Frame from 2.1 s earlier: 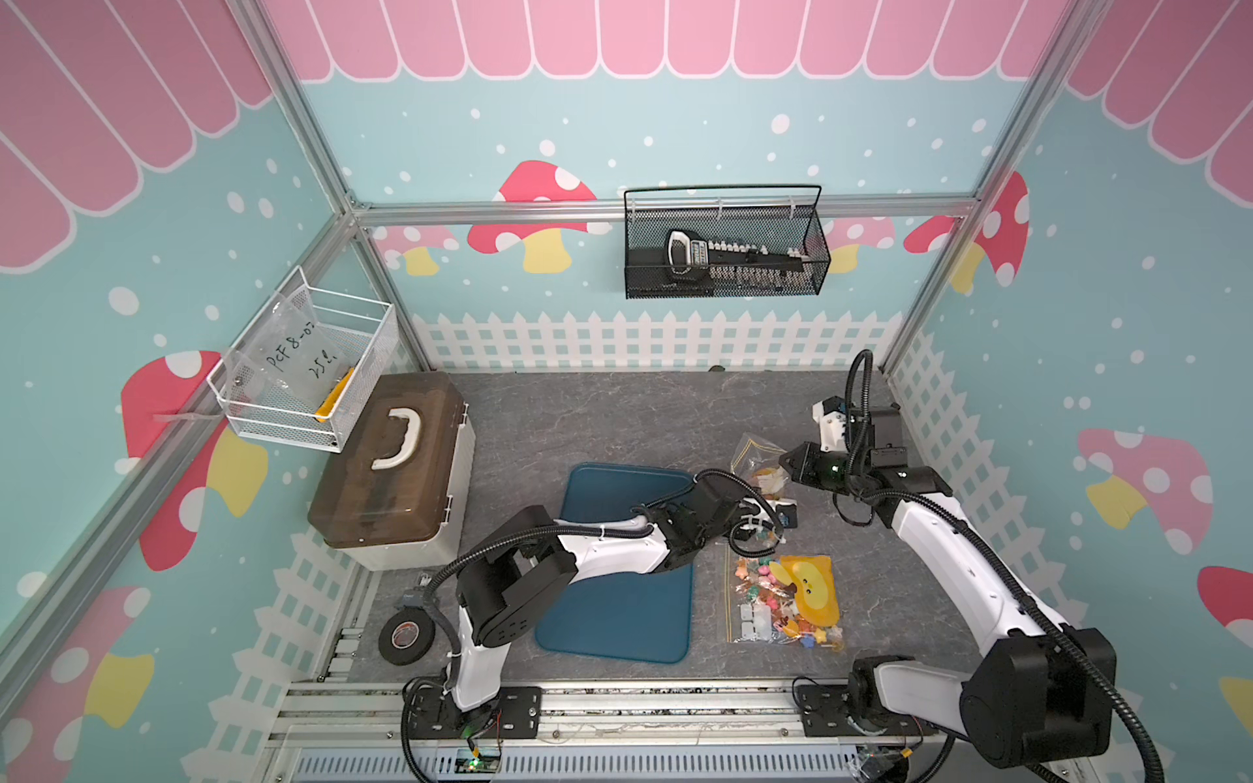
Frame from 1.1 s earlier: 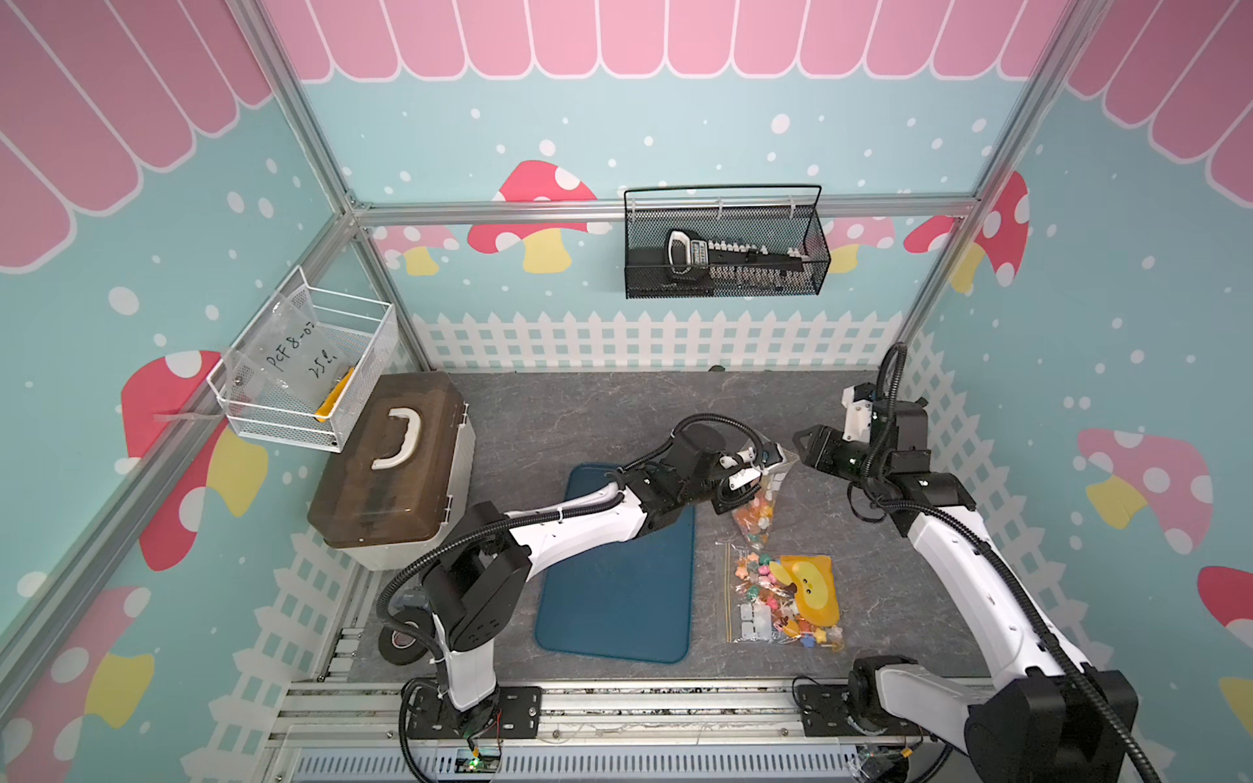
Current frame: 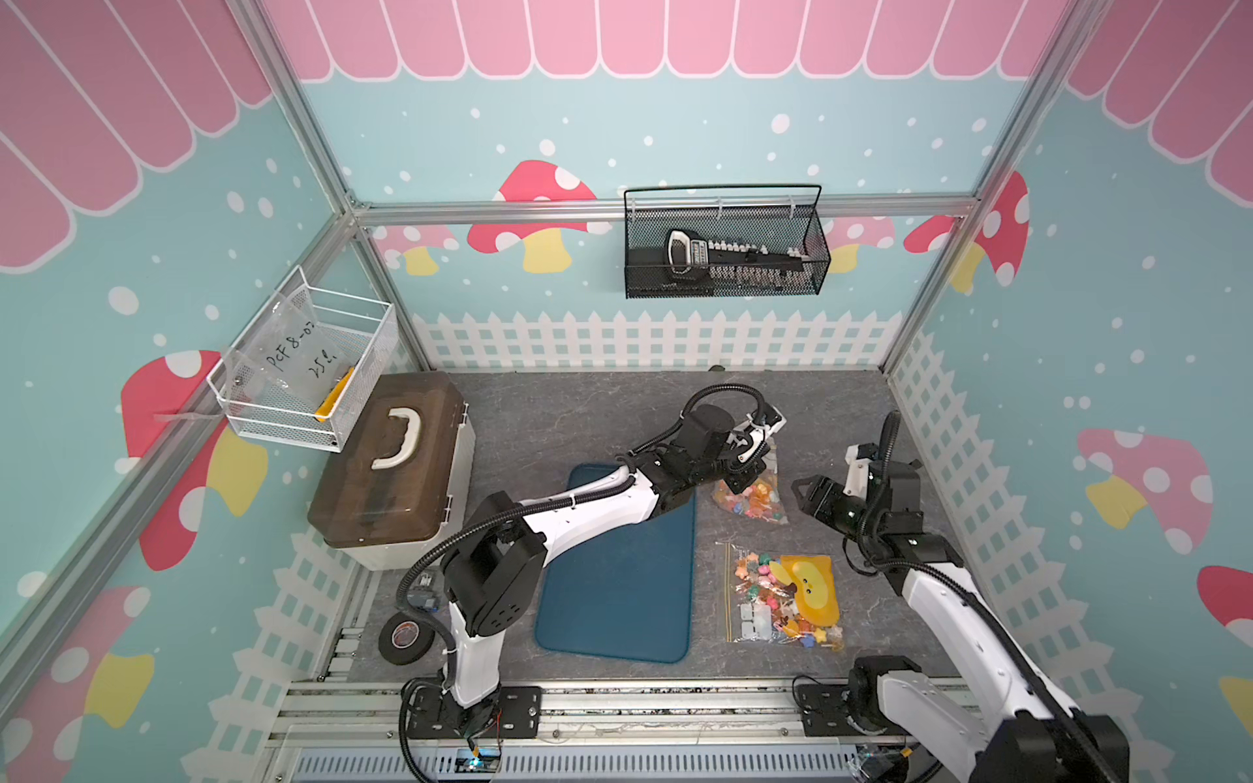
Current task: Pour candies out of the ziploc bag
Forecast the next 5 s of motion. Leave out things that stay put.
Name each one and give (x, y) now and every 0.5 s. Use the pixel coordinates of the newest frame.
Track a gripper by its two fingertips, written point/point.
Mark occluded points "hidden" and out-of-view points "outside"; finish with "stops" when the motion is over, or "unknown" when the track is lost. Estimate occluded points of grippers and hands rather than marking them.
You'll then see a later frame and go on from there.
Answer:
robot's right gripper: (798, 490)/(824, 498) (785, 479)/(806, 501) (787, 478)/(796, 507) (781, 487)/(783, 503) (780, 489)/(781, 493) (780, 492)/(780, 492) (807, 458)/(807, 458) (788, 488)/(798, 504) (779, 488)/(785, 501) (775, 484)/(777, 491) (776, 487)/(776, 487)

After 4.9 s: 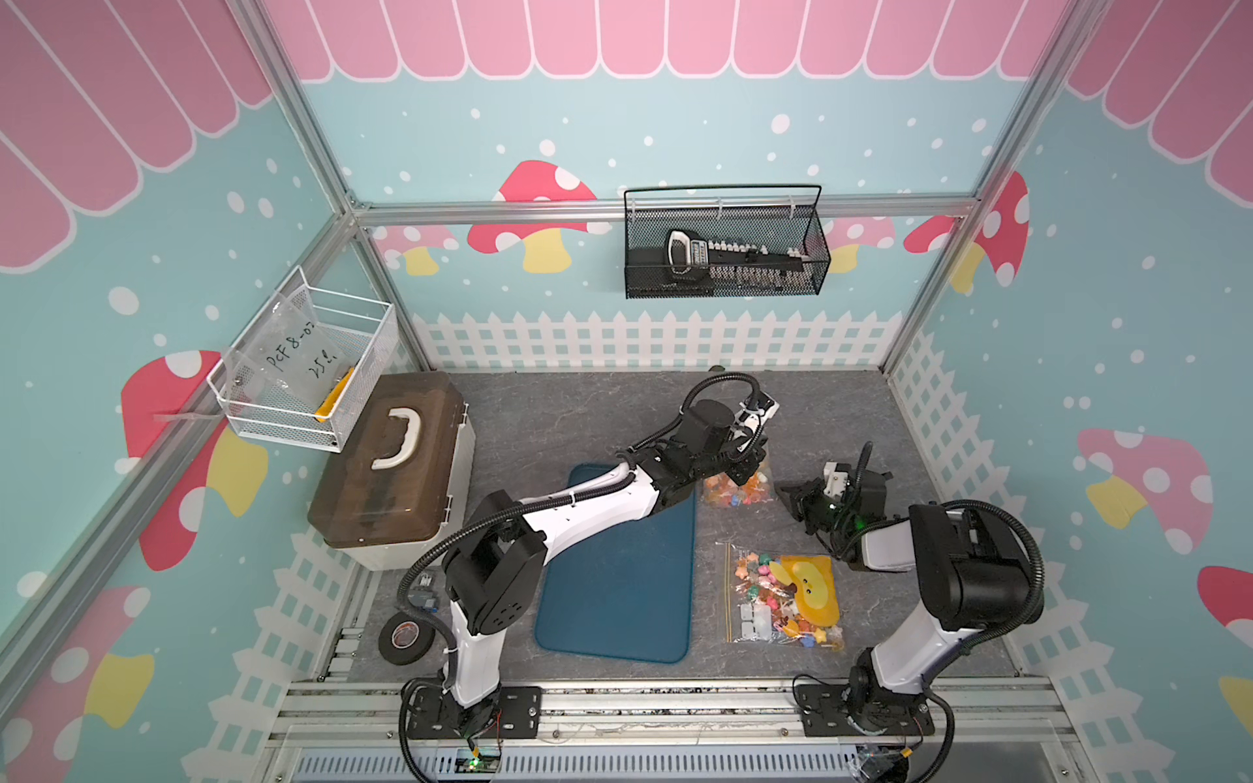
clear ziploc lollipop bag: (738, 474) (742, 474) (767, 478) (760, 493) stops
colorful lollipop candies: (738, 487) (742, 489) (771, 487) (762, 499) stops
robot's left gripper: (765, 439)/(766, 439) (766, 438)/(766, 438) (761, 439)/(762, 440) (734, 472)/(736, 473) stops
robot's right gripper: (776, 486)/(776, 487) (780, 480)/(780, 481) (797, 462)/(797, 463) (796, 473)/(796, 474) (803, 469)/(804, 469) (807, 462)/(815, 471) (793, 453)/(812, 472) (766, 465)/(780, 479) (772, 467)/(781, 477) (770, 481)/(780, 490) (779, 482)/(780, 482)

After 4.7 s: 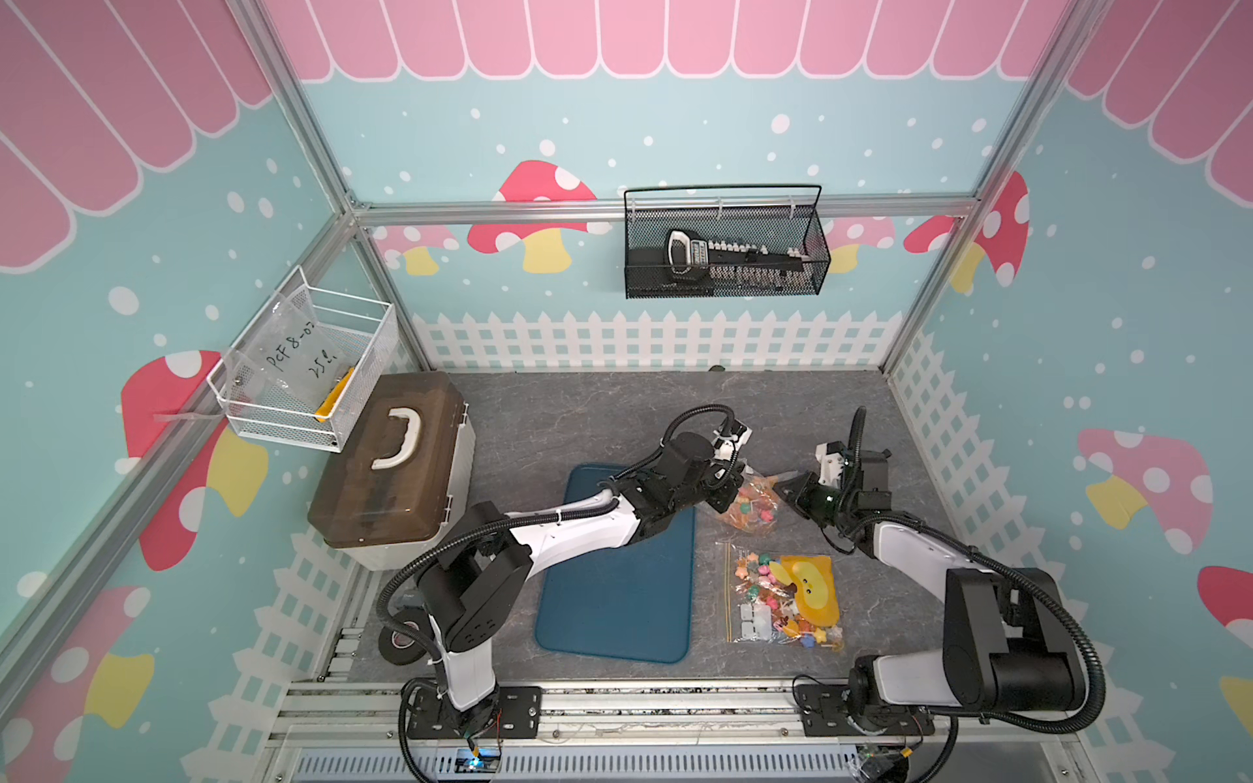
clear ziploc lollipop bag: (752, 499) (758, 487) (735, 477) (710, 484) (688, 489) (672, 492) (665, 493) stops
colorful lollipop candies: (750, 505) (758, 495) (736, 484) (711, 489) (688, 495) (671, 498) (662, 501) (655, 508) (639, 527) (621, 545) (615, 543)
robot's left gripper: (742, 466)/(743, 466) (732, 466)/(733, 467) (698, 475)/(699, 476) (671, 488)/(672, 488) (646, 499)/(646, 499) (630, 503)/(630, 503) stops
robot's right gripper: (774, 487)/(776, 488) (782, 466)/(782, 466) (755, 446)/(756, 446) (730, 452)/(730, 452) (705, 452)/(706, 452) (688, 451)/(689, 451) (681, 449)/(681, 449) (677, 447)/(677, 447) (672, 442)/(672, 442) stops

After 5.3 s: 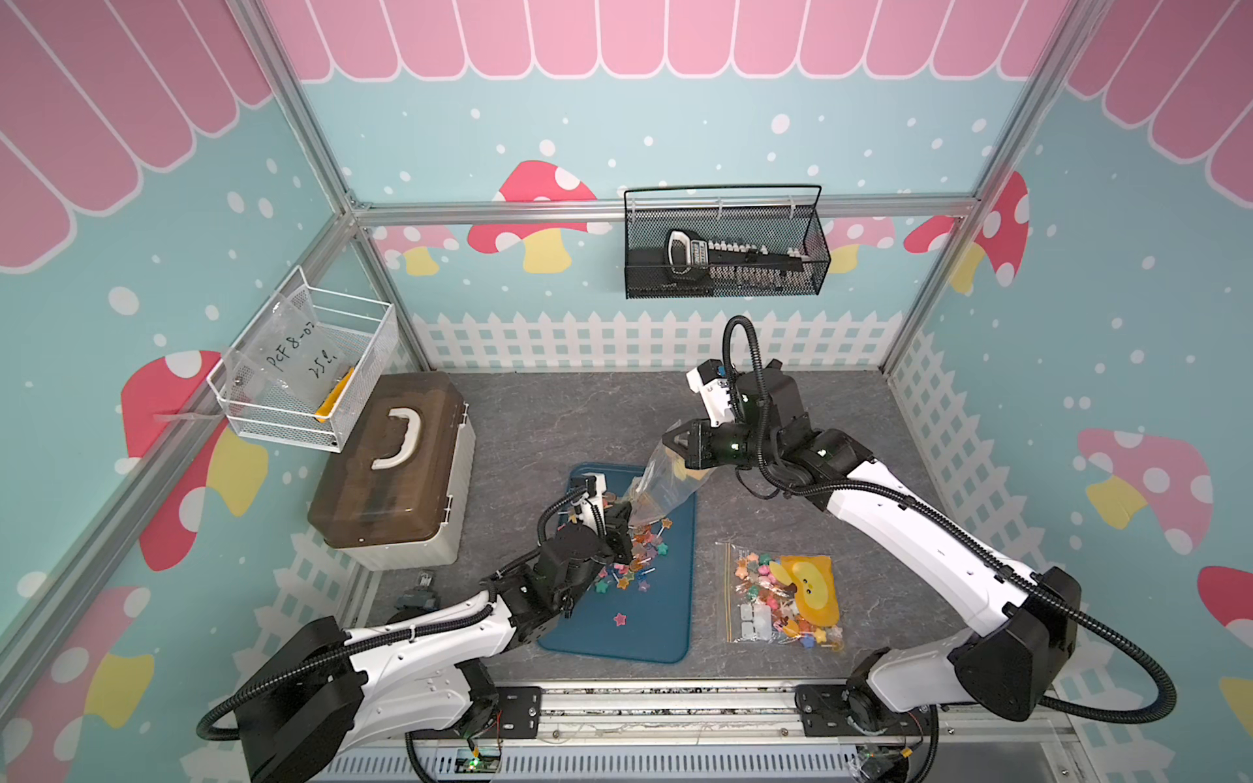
clear ziploc lollipop bag: (664, 482) (673, 464) (732, 454) (785, 485) (775, 497) (777, 492) stops
robot's left gripper: (628, 506)/(629, 506) (640, 489)/(641, 489) (698, 453)/(699, 453) (756, 463)/(760, 465) (714, 428)/(740, 438) (683, 427)/(722, 445) (617, 424)/(660, 426) (604, 466)/(643, 469) (572, 501)/(616, 501) (563, 518)/(606, 516) (563, 521)/(605, 518)
robot's right gripper: (665, 437)/(666, 437) (687, 421)/(687, 421) (760, 428)/(761, 428) (814, 456)/(815, 456) (812, 465)/(812, 465) (805, 448)/(822, 457) (821, 417)/(841, 430) (746, 481)/(770, 483) (717, 572)/(745, 564) (707, 589)/(735, 580) (722, 580)/(738, 575)

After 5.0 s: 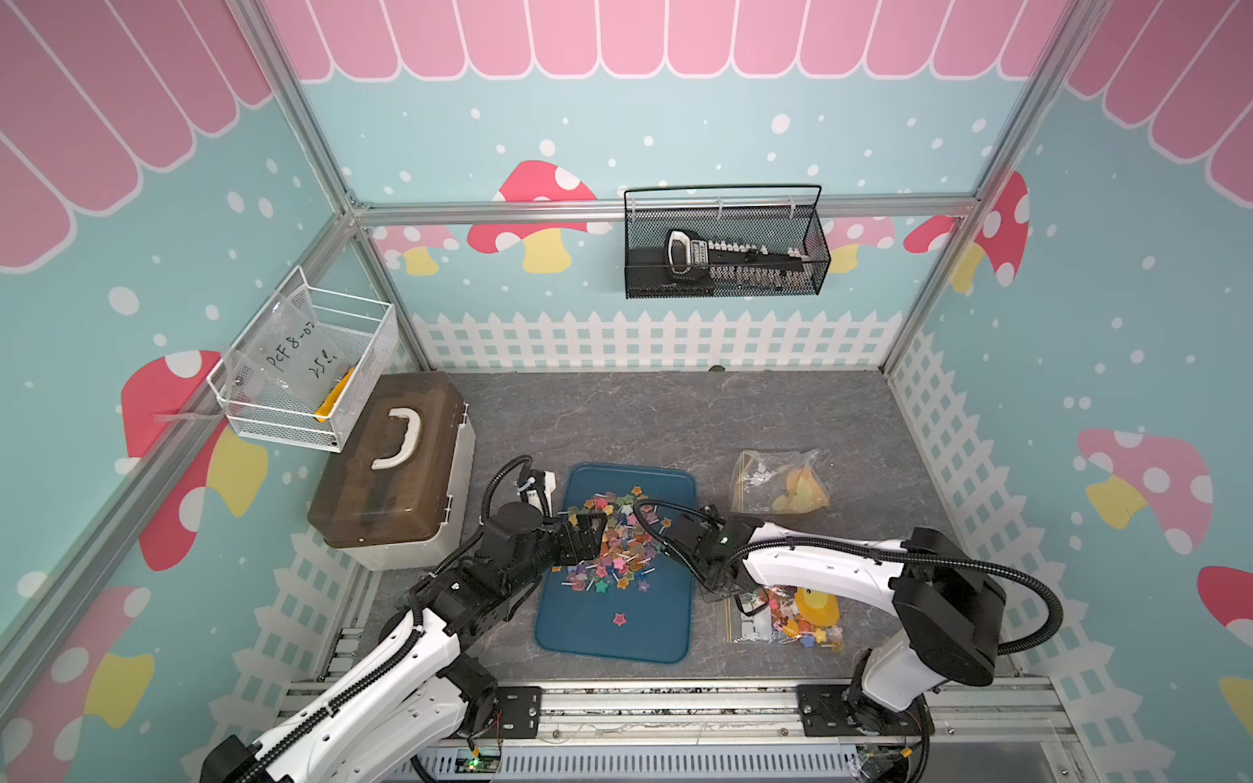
candy bag with yellow cartoon print: (785, 597) (785, 597) (785, 597) (785, 597) (782, 595) (775, 589) (768, 584) (762, 578) (755, 573) stops
robot's left gripper: (563, 521)/(605, 518) (563, 521)/(605, 518) (563, 521)/(605, 518) (563, 521)/(606, 518) (563, 521)/(606, 518) (564, 521)/(606, 518) (589, 516)/(626, 518) (636, 532)/(672, 539) (668, 537)/(705, 543) (685, 537)/(719, 542) (690, 546)/(721, 552)
robot's right gripper: (722, 580)/(738, 575) (706, 580)/(726, 573) (716, 578)/(728, 573) (726, 576)/(728, 575) (725, 575)/(726, 575) (724, 559)/(725, 559) (726, 543)/(727, 542) (721, 540)/(721, 540) (713, 531)/(714, 531) stops

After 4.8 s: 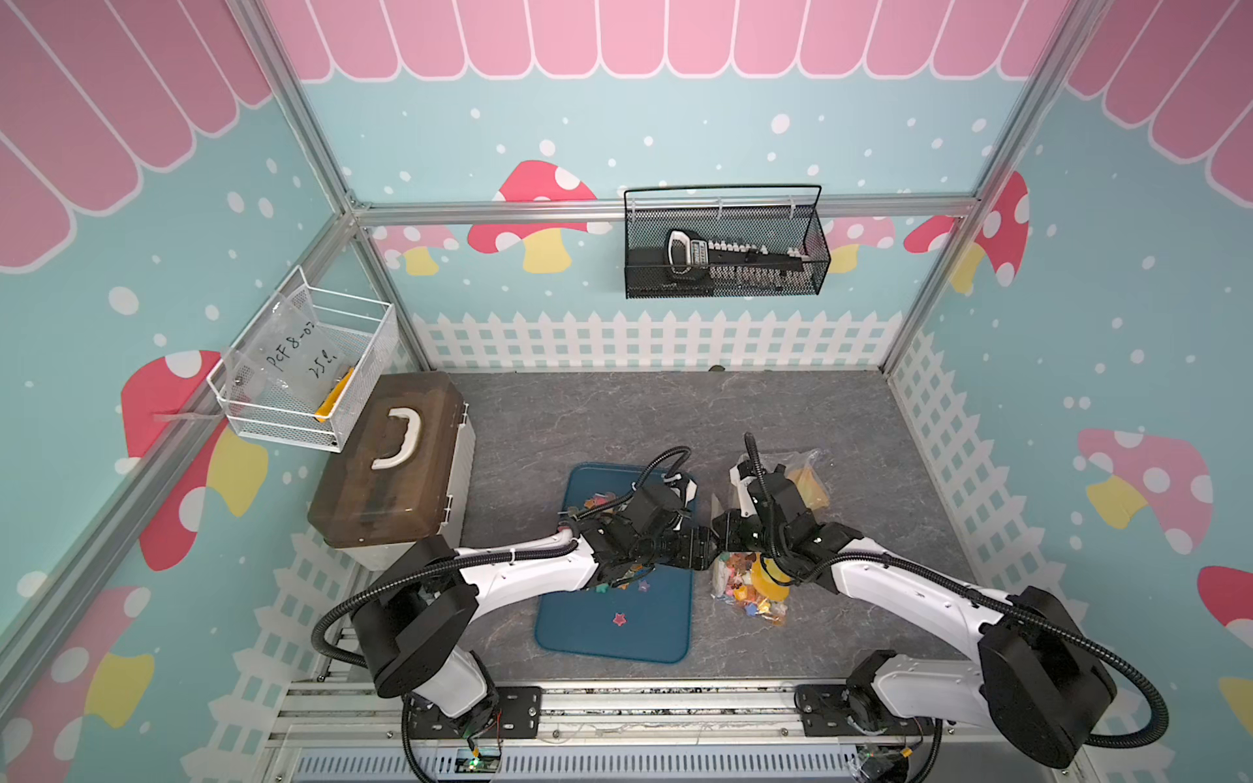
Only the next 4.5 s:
robot's left gripper: (690, 542)/(723, 548) (694, 545)/(719, 549) (693, 545)/(713, 548) (626, 497)/(660, 496) (567, 512)/(603, 508) (558, 514)/(595, 511) (557, 516)/(595, 513) (557, 516)/(595, 513) (559, 517)/(597, 514) (601, 526)/(634, 527)
robot's right gripper: (713, 523)/(714, 523) (712, 523)/(713, 523) (713, 524)/(713, 524) (701, 523)/(720, 525) (670, 527)/(698, 526) (678, 536)/(699, 535) (683, 536)/(694, 536) (688, 536)/(689, 536) (691, 536)/(692, 536) (697, 542)/(698, 542)

